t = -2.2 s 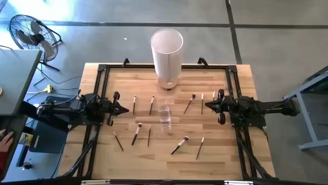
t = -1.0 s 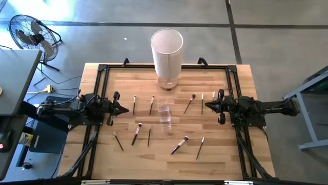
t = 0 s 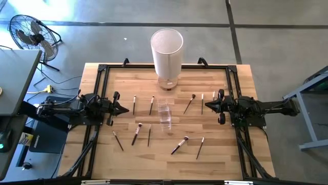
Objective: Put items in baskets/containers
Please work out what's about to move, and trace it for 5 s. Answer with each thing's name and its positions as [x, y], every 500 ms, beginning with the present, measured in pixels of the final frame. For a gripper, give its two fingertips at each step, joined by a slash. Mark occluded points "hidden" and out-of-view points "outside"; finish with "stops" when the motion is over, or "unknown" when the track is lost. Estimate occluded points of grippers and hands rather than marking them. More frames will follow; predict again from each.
thin makeup brush: [134, 105] [134, 105] [134, 105] [134, 105] [134, 105] [134, 105] [134, 105] hidden hidden hidden [164, 91]
robot's left gripper: [129, 112]/[129, 112] [129, 111]/[129, 111] [133, 104]/[133, 104] [136, 90]/[136, 90] [130, 92]/[133, 93] [134, 93]/[138, 93] [134, 95]/[138, 95] [136, 97]/[136, 97] [143, 95]/[143, 95] [164, 90]/[164, 90] [165, 87]/[165, 87]

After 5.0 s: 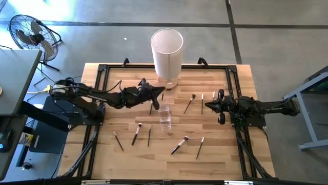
thin makeup brush: [164, 91] [164, 95] [164, 98] [165, 105] stops
robot's left gripper: [165, 87]/[165, 87] [166, 92]/[166, 92] [166, 90]/[167, 93] [167, 87]/[169, 91] [156, 103]/[158, 106] [142, 137]/[143, 137] [139, 131]/[139, 131] [133, 111]/[133, 111] [130, 108]/[130, 108] stops
robot's right gripper: [205, 105]/[205, 104] [205, 105]/[205, 104] [205, 105]/[205, 104] [205, 105]/[205, 104] [205, 105]/[205, 104] [206, 105]/[206, 104] [199, 101]/[199, 101] [196, 123]/[196, 123] [207, 140]/[209, 140] [203, 138]/[207, 138] [203, 136]/[205, 136]

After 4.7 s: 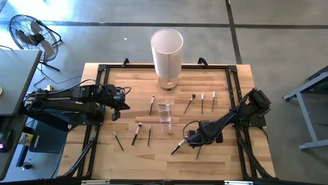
thin makeup brush: [200, 148] [202, 148] [203, 149] [202, 148] [199, 145] hidden [165, 104] [165, 105] [162, 109] stops
thin makeup brush: [118, 141] [118, 141] [118, 141] [118, 141] [118, 141] [119, 141] [120, 140] [123, 138] [126, 137] stops
robot's left gripper: [130, 108]/[130, 108] [130, 108]/[130, 108] [130, 108]/[130, 108] [130, 108]/[130, 108] [130, 108]/[130, 108] [130, 108]/[130, 108] [131, 108]/[131, 108] [131, 108]/[131, 108] [133, 106]/[133, 107] [136, 96]/[138, 100] [136, 111]/[141, 114]
robot's right gripper: [203, 137]/[206, 137] [203, 136]/[205, 136] [203, 134]/[206, 134] [203, 133]/[206, 133] [202, 136]/[202, 136] [184, 119]/[184, 119] [162, 97]/[162, 97] [164, 101]/[164, 101] [166, 104]/[169, 99] [200, 109]/[203, 107] [208, 114]/[210, 113]

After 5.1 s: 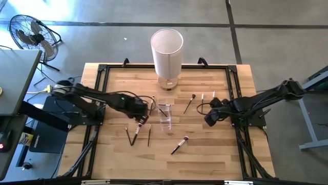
thick makeup brush: [137, 134] [137, 134] [137, 134] [143, 131] [165, 117] [173, 113] [170, 115] [168, 116] [168, 120] stops
robot's left gripper: [136, 115]/[141, 117] [139, 124]/[143, 127] [142, 124]/[142, 124] [147, 123]/[147, 123] [168, 106]/[168, 106] [176, 108]/[176, 108] [172, 110]/[172, 110] [169, 109]/[170, 111] [168, 105]/[170, 108] [148, 107]/[148, 108] [135, 115]/[135, 115]
robot's right gripper: [208, 114]/[210, 112] [209, 114]/[210, 112] [208, 113]/[209, 112] [207, 114]/[209, 112] [206, 114]/[207, 112] [206, 114]/[207, 112] [206, 115]/[207, 113] [206, 114]/[207, 112] [206, 114]/[207, 112] [203, 114]/[204, 112] [196, 99]/[196, 98]

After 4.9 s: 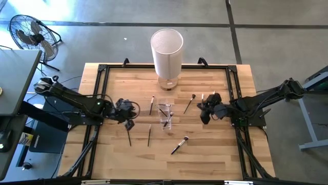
thin makeup brush: [213, 101] [213, 101] [213, 101] [213, 101] [212, 101] [206, 99] [187, 93] [168, 91] [165, 95] stops
robot's left gripper: [137, 114]/[137, 114] [130, 112]/[130, 112] [129, 110]/[129, 110] [129, 111]/[129, 111] [129, 111]/[129, 111] [130, 110]/[130, 110] [131, 108]/[131, 108] [131, 108]/[131, 108] [131, 109]/[131, 109] [133, 103]/[134, 106] [136, 87]/[139, 91]
robot's right gripper: [197, 104]/[197, 104] [208, 83]/[208, 83] [213, 88]/[216, 88] [213, 91]/[215, 91] [212, 92]/[212, 92] [209, 87]/[209, 87] [186, 80]/[186, 80] [166, 88]/[166, 88] [164, 92]/[165, 91] [176, 91]/[178, 86] [194, 99]/[195, 98]

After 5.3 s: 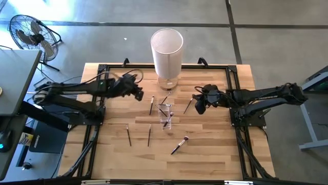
thin makeup brush: [152, 105] [152, 105] [152, 105] [152, 105] [152, 105] [152, 105] [152, 105] [151, 105] [149, 106] [143, 106] [150, 105]
robot's left gripper: [138, 85]/[143, 88] [144, 92]/[148, 94] [150, 93]/[154, 95] [147, 97]/[150, 99] [150, 99]/[154, 102] [151, 95]/[154, 96] [151, 95]/[155, 97] [152, 95]/[156, 97] [150, 100]/[150, 100] [145, 95]/[145, 95] [158, 95]/[158, 95]

